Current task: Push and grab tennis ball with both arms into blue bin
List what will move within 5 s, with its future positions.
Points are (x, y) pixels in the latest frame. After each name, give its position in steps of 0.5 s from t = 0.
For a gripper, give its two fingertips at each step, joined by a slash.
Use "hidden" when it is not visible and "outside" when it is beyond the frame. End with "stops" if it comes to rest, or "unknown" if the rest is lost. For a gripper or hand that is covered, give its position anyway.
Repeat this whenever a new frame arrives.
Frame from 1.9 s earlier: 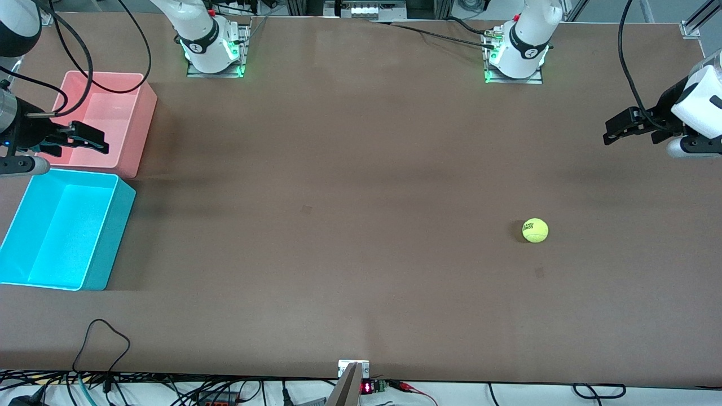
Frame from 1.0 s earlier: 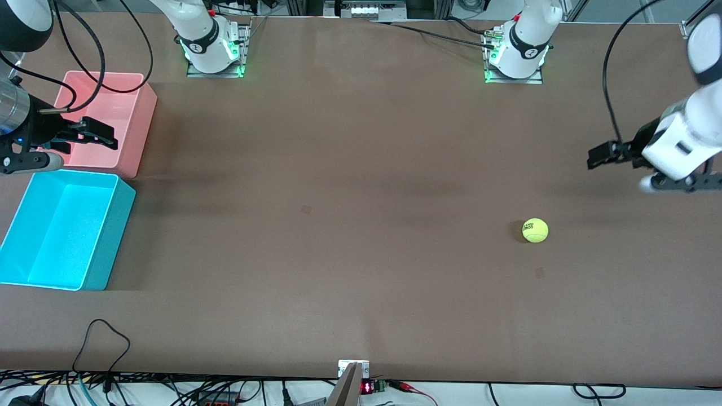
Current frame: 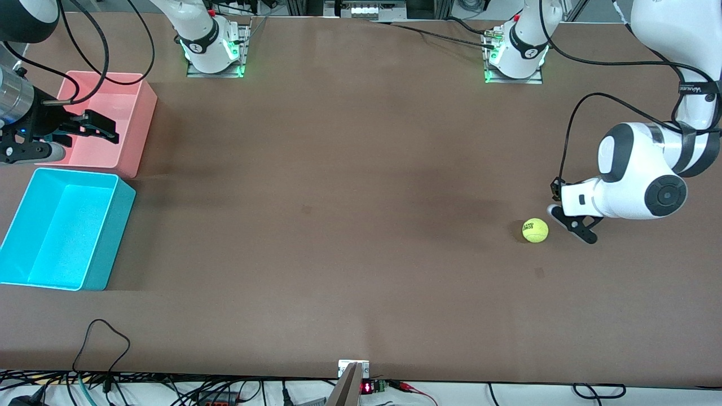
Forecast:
yellow tennis ball: (535, 230) (535, 230) (535, 230) (535, 230) (535, 230) (497, 229) (406, 220) (320, 208) (256, 193) (194, 179) (192, 181)
robot's left gripper: (556, 196)/(556, 197) (571, 213)/(571, 213) (569, 219)/(570, 219) (564, 227)/(564, 227) (580, 230)/(580, 230) (522, 233)/(522, 234) (526, 242)/(526, 243) (578, 246)/(578, 246) (572, 232)/(582, 247) (574, 225)/(607, 250) (595, 235)/(638, 250)
robot's right gripper: (73, 143)/(115, 140) (73, 144)/(115, 140) (81, 148)/(122, 144) (102, 159)/(139, 154) (109, 156)/(145, 152) (132, 169)/(166, 164) (153, 180)/(184, 170) (161, 185)/(184, 164) (159, 193)/(174, 167) (167, 197)/(182, 171) (171, 200)/(186, 175)

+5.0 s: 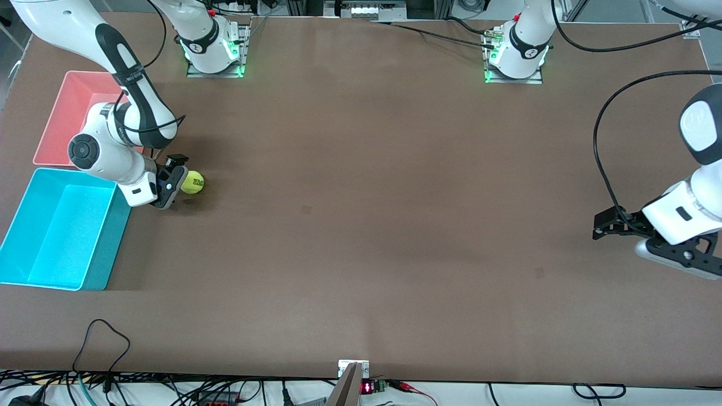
yellow tennis ball: (192, 182) (191, 184) (189, 186) (188, 186) (187, 186) (187, 186) (187, 187) (188, 188) (186, 192) (143, 199) (87, 197)
robot's left gripper: (596, 235)/(639, 248) (617, 207)/(661, 206) (627, 174)/(671, 171) (624, 173)/(668, 170) (624, 172)/(668, 170) (627, 170)/(671, 167) (620, 171)/(664, 169) (615, 175)/(658, 173) stops
robot's right gripper: (171, 200)/(186, 175) (165, 205)/(181, 180) (156, 206)/(173, 180) (160, 192)/(175, 166) (166, 195)/(181, 170) (172, 200)/(187, 175) (176, 201)/(191, 176) (181, 199)/(192, 180) (181, 201)/(192, 184) (150, 212)/(168, 198) (71, 203)/(95, 196)

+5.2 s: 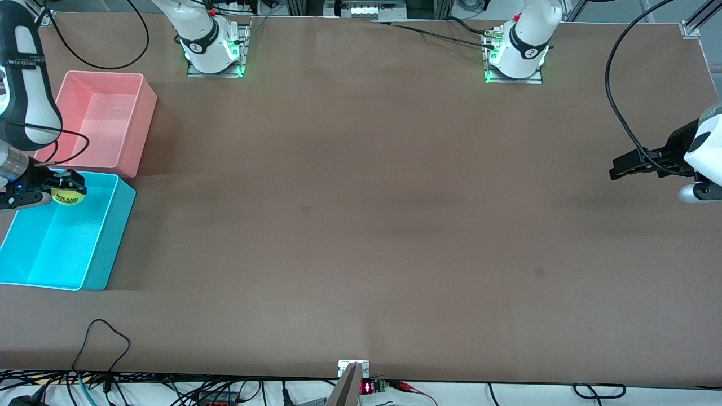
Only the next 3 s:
yellow tennis ball: (68, 192) (83, 191) (87, 192) stops
robot's right gripper: (61, 196)/(85, 192) (76, 194)/(97, 192) (79, 194)/(101, 191) (58, 202)/(90, 199) (26, 203)/(65, 197) (51, 165)/(92, 163) (53, 145)/(97, 145)

